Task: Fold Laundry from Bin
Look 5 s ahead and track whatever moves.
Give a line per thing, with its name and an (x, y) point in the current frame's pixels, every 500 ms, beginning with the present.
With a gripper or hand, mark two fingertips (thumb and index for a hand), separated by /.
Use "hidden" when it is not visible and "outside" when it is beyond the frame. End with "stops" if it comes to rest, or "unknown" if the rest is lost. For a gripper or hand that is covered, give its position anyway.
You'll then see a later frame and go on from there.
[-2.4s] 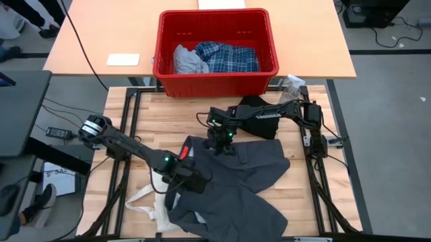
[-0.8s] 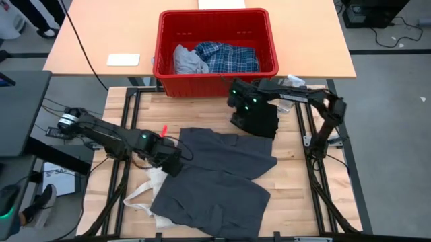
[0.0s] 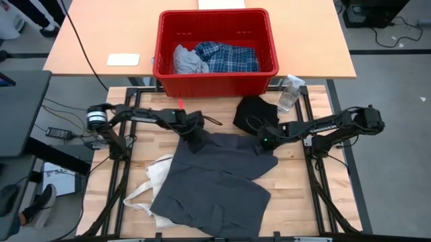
robot's left gripper: (194, 140)/(196, 143) (181, 130)/(184, 134) (176, 126)/(178, 130) (181, 134)/(183, 138) (185, 133)/(187, 137) (187, 132)/(190, 136) (190, 131)/(193, 135) (186, 143)/(189, 146) (186, 144)/(188, 147) (186, 149)/(188, 152) (186, 180)/(186, 185)
robot's right gripper: (261, 147)/(261, 147) (262, 138)/(264, 138) (273, 162)/(276, 158) (276, 162)/(280, 155) (271, 165)/(271, 163) (272, 167)/(272, 167) (269, 150)/(270, 149) (280, 162)/(284, 156) (268, 164)/(270, 159) (281, 179)/(281, 178) (280, 188)/(283, 184)

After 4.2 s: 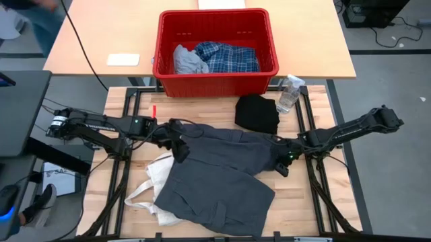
dark gray shorts: (219, 179) (219, 180) (220, 180) (220, 180) (221, 180) (222, 180) (222, 180) (223, 180) (223, 185) (222, 185) (223, 169)
white tote bag: (168, 190) (168, 190) (168, 190) (168, 190) (168, 190) (168, 190) (168, 190) (168, 190) (168, 198) (168, 204) (168, 205)
robot's left gripper: (186, 144)/(188, 148) (186, 157)/(188, 161) (173, 205)/(171, 211) (155, 206)/(151, 211) (164, 195)/(154, 205) (167, 195)/(164, 199) (167, 196)/(165, 199) (167, 195)/(166, 196) (166, 210)/(166, 211) (162, 221)/(162, 221) (169, 162)/(169, 163)
robot's right gripper: (271, 169)/(271, 169) (279, 179)/(279, 177) (271, 188)/(273, 184) (257, 217)/(256, 211) (244, 232)/(244, 224) (242, 240)/(243, 231) outside/(248, 235) (251, 237)/(252, 228) (255, 234)/(256, 233) (266, 224)/(266, 223) (271, 166)/(272, 166)

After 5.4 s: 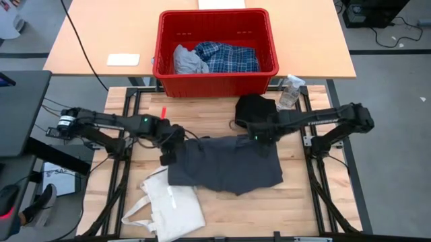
dark gray shorts: (225, 163) (222, 159) (221, 157) (221, 157) (221, 157) (221, 157) (223, 159) (225, 171) (226, 173) stops
white tote bag: (168, 205) (167, 205) (167, 204) (167, 204) (167, 204) (164, 204) (158, 202) stops
robot's left gripper: (172, 146)/(172, 147) (175, 137)/(176, 139) (170, 132)/(175, 138) (205, 139)/(208, 145) (198, 184)/(202, 188) (179, 218)/(185, 222) (161, 215)/(168, 218) (166, 213)/(173, 216) (191, 195)/(197, 197) (201, 197)/(212, 195) (201, 184)/(213, 182)
robot's right gripper: (265, 140)/(265, 140) (262, 134)/(263, 131) (245, 125)/(251, 118) (228, 149)/(230, 146) (231, 157)/(231, 156) (234, 149)/(234, 149) (252, 157)/(252, 157) (254, 184)/(254, 183) (227, 168)/(226, 164) (227, 140)/(228, 131) (227, 147)/(227, 138)

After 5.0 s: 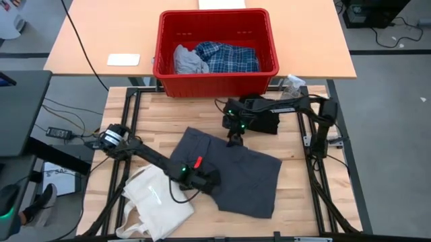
dark gray shorts: (228, 173) (227, 174) (224, 178) (218, 180) (215, 179) (209, 151) (211, 138) (223, 165) (225, 172) stops
robot's left gripper: (201, 184)/(213, 182) (202, 178)/(210, 178) (199, 179)/(201, 179) (186, 176)/(197, 179) (193, 173)/(194, 174) (191, 149)/(192, 149) (202, 128)/(203, 129) (213, 185)/(213, 186) (214, 190)/(215, 193) (204, 195)/(207, 200) (202, 177)/(211, 182)
robot's right gripper: (227, 147)/(227, 138) (227, 154)/(227, 148) (227, 157)/(227, 155) (213, 156)/(215, 149) (215, 159)/(216, 158) (220, 130)/(220, 129) (234, 107)/(234, 106) (252, 169)/(252, 168) (244, 167)/(244, 166) (257, 181)/(257, 176) (248, 164)/(253, 158)

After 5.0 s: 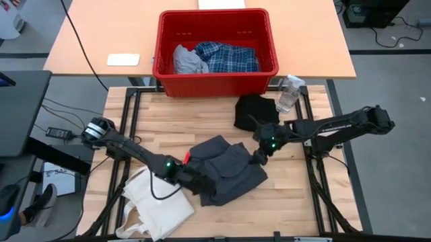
dark gray shorts: (226, 171) (227, 167) (217, 159) (207, 150) (201, 147) (201, 147) (202, 146) (217, 137) (231, 127) (243, 119) (248, 117)
robot's left gripper: (202, 177)/(211, 182) (204, 170)/(213, 171) (214, 165)/(214, 165) (184, 146)/(184, 146) (180, 139)/(186, 141) (172, 138)/(182, 142) (175, 145)/(183, 146) (188, 141)/(189, 142) (202, 130)/(203, 131) (236, 111)/(236, 111) (246, 103)/(246, 103)
robot's right gripper: (248, 164)/(253, 158) (238, 155)/(243, 148) (233, 152)/(233, 151) (220, 133)/(220, 133) (218, 131)/(222, 126) (222, 141)/(230, 137) (213, 148)/(220, 146) (215, 146)/(215, 146) (233, 136)/(234, 136) (265, 122)/(266, 122) (274, 116)/(275, 116)

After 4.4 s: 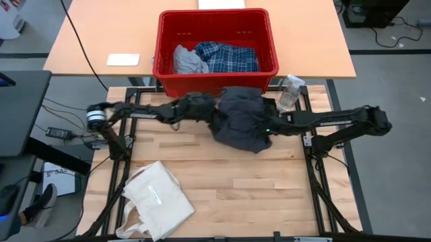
dark gray shorts: (242, 120) (247, 117) (253, 115) (255, 114) (255, 114) (254, 116) (257, 125) (259, 131) stops
red plastic bin: (215, 52) (215, 52) (215, 52) (215, 52) (215, 52) (215, 52) (215, 52) (212, 53) (209, 55) (205, 56) (204, 56)
light gray garment: (189, 61) (189, 61) (189, 61) (189, 61) (189, 61) (189, 61) (189, 61) (188, 64) (186, 68) (183, 72) (182, 73)
blue plaid garment: (228, 58) (228, 58) (228, 58) (228, 58) (228, 58) (228, 58) (227, 57) (225, 58) (221, 60) (218, 61) (217, 61)
human hand: outside outside outside outside outside outside outside outside outside (162, 236)/(152, 225) (164, 224)/(156, 214)
robot's left gripper: (228, 115)/(228, 116) (246, 104)/(247, 104) (240, 106)/(241, 106) (239, 106)/(241, 107) (237, 108)/(240, 110) (235, 103)/(237, 105) (229, 89)/(231, 91) (202, 63)/(206, 65) (185, 46)/(192, 49) (178, 80)/(183, 84) (183, 60)/(189, 64)
robot's right gripper: (258, 124)/(258, 124) (275, 116)/(276, 115) (271, 122)/(278, 120) (255, 106)/(261, 103) (268, 105)/(273, 102) (247, 105)/(248, 104) (250, 121)/(250, 121) (247, 109)/(250, 106) (243, 87)/(250, 84) (243, 73)/(250, 71) (245, 67)/(253, 64)

